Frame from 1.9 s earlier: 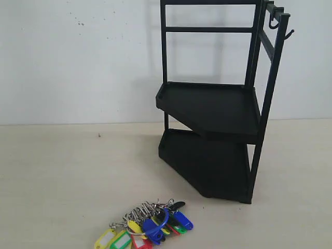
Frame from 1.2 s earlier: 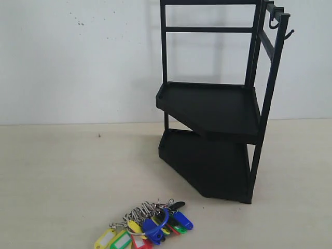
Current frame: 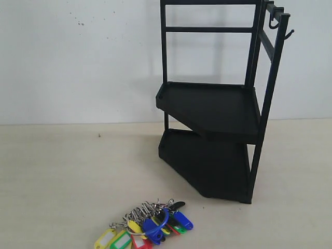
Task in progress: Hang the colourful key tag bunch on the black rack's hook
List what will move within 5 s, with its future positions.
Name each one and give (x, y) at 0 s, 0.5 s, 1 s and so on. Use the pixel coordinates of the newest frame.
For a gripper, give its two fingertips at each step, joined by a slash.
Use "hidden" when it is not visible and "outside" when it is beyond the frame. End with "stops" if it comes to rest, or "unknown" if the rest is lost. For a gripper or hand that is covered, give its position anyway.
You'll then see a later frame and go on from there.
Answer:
colourful key tag bunch: (146, 226) (146, 226) (146, 226) (146, 226) (146, 226) (146, 226) (145, 227) (144, 227) (139, 228) (133, 228) (127, 227)
robot's right gripper: outside outside (247, 109)/(247, 109) (156, 211)/(176, 216) (149, 217)/(170, 226) (151, 212)/(172, 221) (148, 215)/(169, 223) (151, 215)/(168, 221) (150, 218)/(168, 225) (146, 222)/(159, 227) (149, 207)/(151, 208)

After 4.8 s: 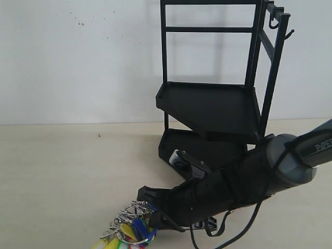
colourful key tag bunch: (130, 229) (123, 223) (117, 218) (120, 216) (125, 210) (181, 160) (319, 65) (324, 67) (312, 65) (305, 63) (298, 67)
robot's right gripper: (151, 222)/(153, 223) (145, 182)/(147, 183) (122, 185)/(125, 185) (127, 187)/(129, 186) (137, 186)/(139, 185) (190, 124)/(192, 123) outside outside outside outside (319, 25)/(322, 25)

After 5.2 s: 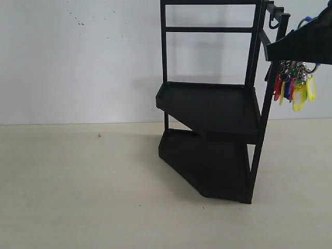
colourful key tag bunch: (294, 71) (286, 70) (270, 88) (270, 91) stops
robot's right gripper: (310, 36)/(313, 35) (305, 34)/(308, 33) (293, 35)/(312, 31) (299, 37)/(328, 30) (318, 25)/outside outside outside outside outside outside outside

